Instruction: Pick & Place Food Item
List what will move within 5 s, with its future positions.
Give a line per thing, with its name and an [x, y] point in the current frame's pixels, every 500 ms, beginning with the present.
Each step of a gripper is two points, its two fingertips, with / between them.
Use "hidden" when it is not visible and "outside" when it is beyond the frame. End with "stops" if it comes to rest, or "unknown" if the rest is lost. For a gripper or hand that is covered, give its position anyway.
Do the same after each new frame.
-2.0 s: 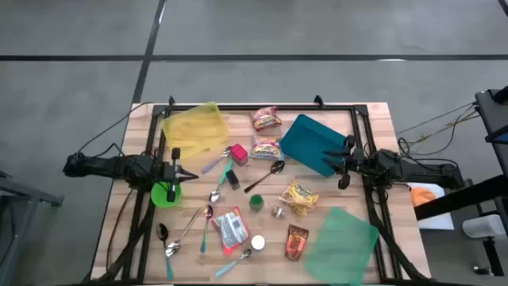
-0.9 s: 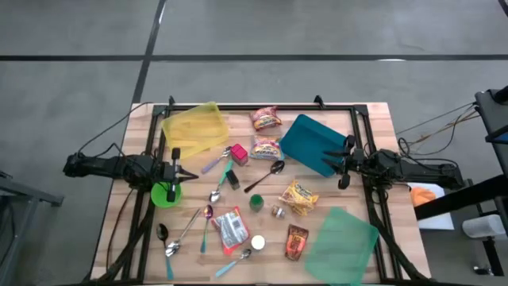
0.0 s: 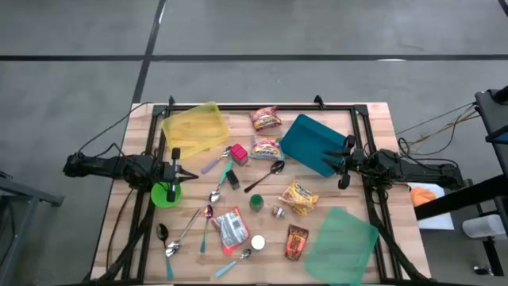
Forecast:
robot's right gripper: [321, 158]/[322, 153] [321, 158]/[322, 153] [321, 158]/[322, 153] [322, 162]/[322, 157] [327, 162]/[327, 156] [317, 165]/[317, 158] [301, 182]/[300, 176] [302, 203]/[301, 197] [301, 218]/[302, 203] stops

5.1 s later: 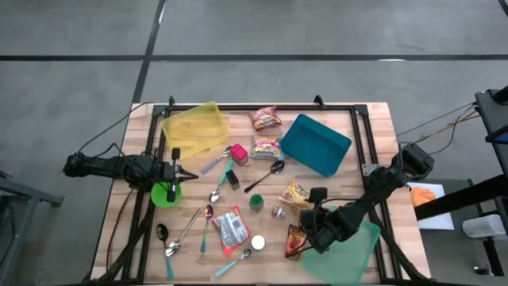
yellow snack bag: [299, 198] [299, 198] [299, 198] [299, 198] [299, 198] [299, 198] [298, 198] [298, 199] [298, 199] [306, 202] [327, 222]
robot's right gripper: [303, 217]/[304, 201] [304, 219]/[304, 203] [303, 217]/[303, 201] [302, 218]/[302, 201] [302, 218]/[302, 202] [302, 217]/[302, 201] [302, 213]/[302, 204] [302, 209]/[302, 208] [303, 209]/[303, 209] [310, 203]/[310, 203] [334, 226]/[334, 226]

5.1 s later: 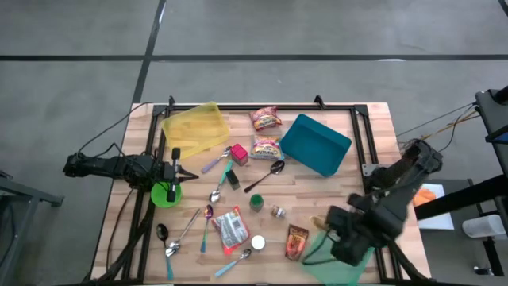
yellow snack bag: [330, 226] [341, 236] [345, 238] stops
robot's right gripper: [339, 229]/[339, 229] [346, 241]/[346, 241] [352, 241]/[352, 241] [351, 237]/[351, 237] [347, 241]/[351, 235] [342, 241]/[347, 232] [324, 218]/[330, 209] [309, 189]/[314, 179] [283, 178]/[283, 169] [278, 173]/[276, 164] [275, 169]/[274, 160]

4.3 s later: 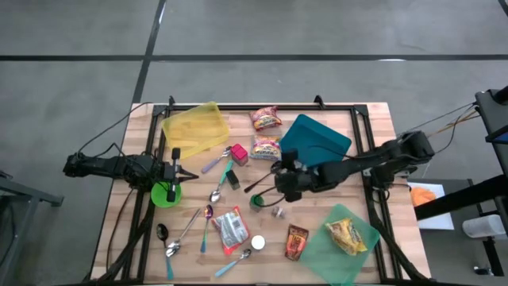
robot's right gripper: [276, 174]/[275, 165] [272, 171]/[271, 162] [276, 165]/[274, 154] [280, 164]/[277, 153] [279, 159]/[276, 148] [279, 160]/[277, 149] [279, 159]/[277, 148] [279, 157]/[277, 150] [278, 154]/[278, 154] stops

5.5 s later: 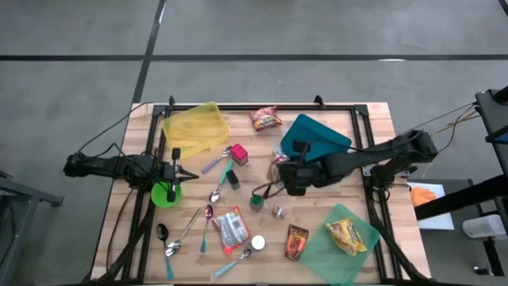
multicolored snack bag: [279, 168] [296, 191] [319, 222] [330, 238] [331, 242] [330, 244] [328, 248] stops
robot's right gripper: [285, 162]/[285, 162] [303, 183]/[303, 183] [329, 221]/[329, 221] [339, 237]/[339, 237] [341, 237]/[341, 236] [340, 241]/[343, 230] [357, 251]/[360, 239] [355, 237]/[359, 225] [331, 198]/[337, 186] [303, 170]/[309, 159] [280, 153]/[284, 142]

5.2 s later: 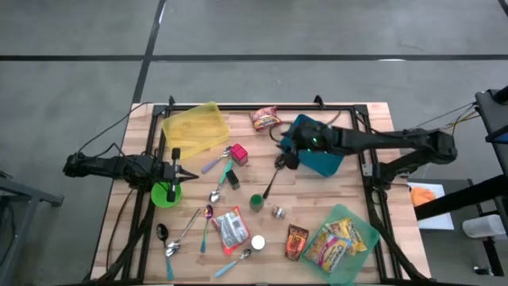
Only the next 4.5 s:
robot's right gripper: [275, 145]/[280, 135] [270, 126]/[275, 118] [272, 117]/[278, 110] [275, 121]/[281, 115] [274, 125]/[281, 119] [272, 126]/[278, 120] [273, 127]/[279, 122] [273, 125]/[276, 122] [274, 123]/[275, 123] [276, 132]/[276, 132]

